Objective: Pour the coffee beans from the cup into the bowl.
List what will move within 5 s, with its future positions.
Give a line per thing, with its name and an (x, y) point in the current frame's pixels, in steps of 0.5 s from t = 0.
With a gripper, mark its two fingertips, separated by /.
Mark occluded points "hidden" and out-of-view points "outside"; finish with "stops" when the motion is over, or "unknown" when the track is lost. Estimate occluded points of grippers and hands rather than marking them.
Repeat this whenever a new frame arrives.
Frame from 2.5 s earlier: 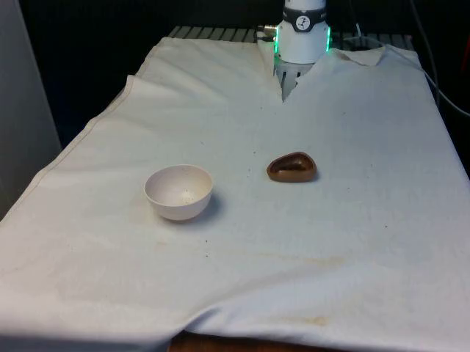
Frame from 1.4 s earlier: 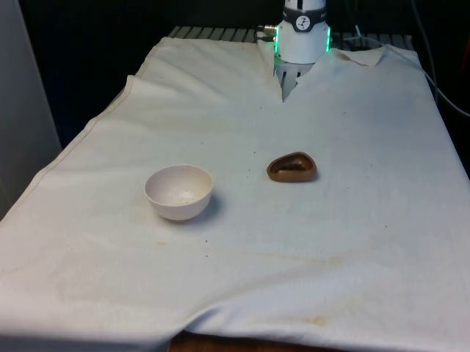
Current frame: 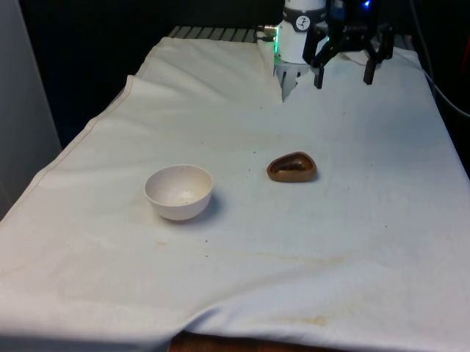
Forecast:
black robot gripper: (319, 87)/(367, 83) (312, 112)/(357, 106) (305, 135)/(348, 128) (302, 153)/(344, 146) (296, 164)/(337, 157) (290, 166)/(331, 160) (288, 168)/(325, 162) (291, 167)/(320, 165) (294, 167)/(315, 167) (295, 166)/(311, 169) (295, 161)/(311, 164)

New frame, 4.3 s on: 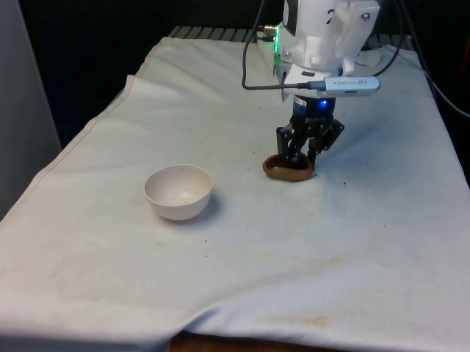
brown wooden cup: (289, 167) (289, 167) (288, 153) (281, 142) (269, 142) (258, 141) (245, 143) (234, 132) (225, 124) (214, 125) (203, 126)
coffee beans: (289, 165) (289, 165) (288, 151) (281, 140) (269, 139) (258, 139) (245, 141) hidden hidden hidden hidden
black robot gripper: (295, 166)/(311, 169) (295, 166)/(311, 169) (295, 153)/(311, 156) (289, 142)/(306, 147) (278, 140)/(296, 146) (266, 139)/(286, 146) (253, 140)/(275, 148) (242, 129)/(266, 138) (234, 121)/(258, 130) (224, 122)/(248, 130) (213, 122)/(236, 130)

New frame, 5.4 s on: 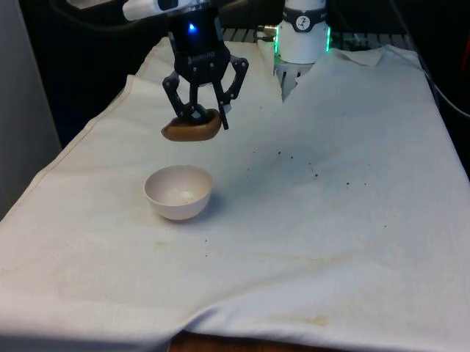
brown wooden cup: (192, 126) (185, 131) (182, 136) (183, 137) (184, 137) (185, 138) (186, 139) (188, 138) (190, 137) (190, 137) (186, 134)
coffee beans: hidden hidden hidden hidden hidden hidden hidden hidden hidden (172, 167) (178, 187)
black robot gripper: (202, 122)/(226, 129) (194, 127)/(218, 132) (191, 131)/(214, 136) (192, 131)/(214, 135) (193, 131)/(214, 133) (194, 131)/(214, 133) (195, 131)/(214, 133) (197, 129)/(215, 130) (198, 127)/(215, 127) (196, 125)/(213, 124) (191, 122)/(207, 120)

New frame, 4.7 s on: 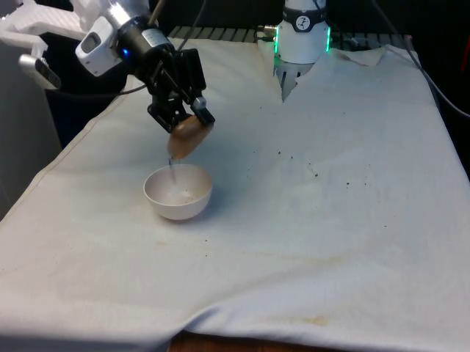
brown wooden cup: (189, 136) (184, 132) (182, 128) (180, 123) (177, 117) (175, 113) (175, 106) (176, 99) (176, 95) (174, 85) (173, 79)
coffee beans: (172, 167) (182, 200) stops
black robot gripper: (195, 125)/(211, 123) (188, 120)/(205, 118) (184, 116)/(201, 113) (181, 110)/(197, 106) (177, 104)/(193, 98) (173, 99)/(188, 92) (173, 91)/(187, 83) (172, 83)/(185, 73) (170, 78)/(183, 67) (168, 66)/(179, 54) (166, 60)/(178, 48)

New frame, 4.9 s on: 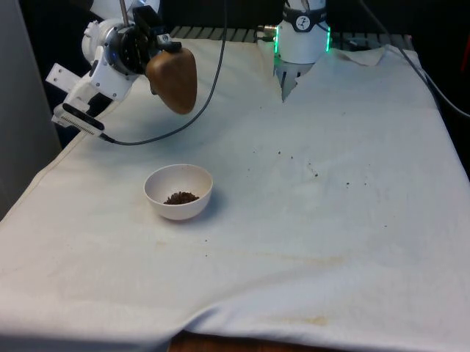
brown wooden cup: (173, 79) (175, 81) (184, 83) (201, 88) (214, 96) (221, 106) (228, 113) (235, 118) (241, 125) (249, 134) (260, 140)
black robot gripper: (166, 60)/(178, 48) (168, 62)/(180, 49) (178, 64)/(191, 51) (198, 69)/(212, 56) (213, 78)/(228, 66) (221, 89)/(237, 78) (230, 96)/(247, 87) (238, 102)/(256, 93) (244, 111)/(264, 102) (253, 120)/(274, 113) (265, 127)/(287, 121)

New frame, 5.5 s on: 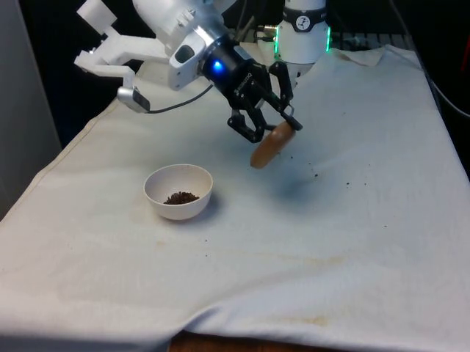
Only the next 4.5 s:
brown wooden cup: (272, 144) (283, 151) (292, 157) (297, 162) (300, 166) (303, 169) stops
black robot gripper: (279, 131)/(300, 128) (292, 138)/(313, 136) (301, 144)/(322, 145) (305, 150)/(327, 153) (309, 155)/(330, 158) (312, 159)/(333, 163) (313, 161)/(335, 166) stops

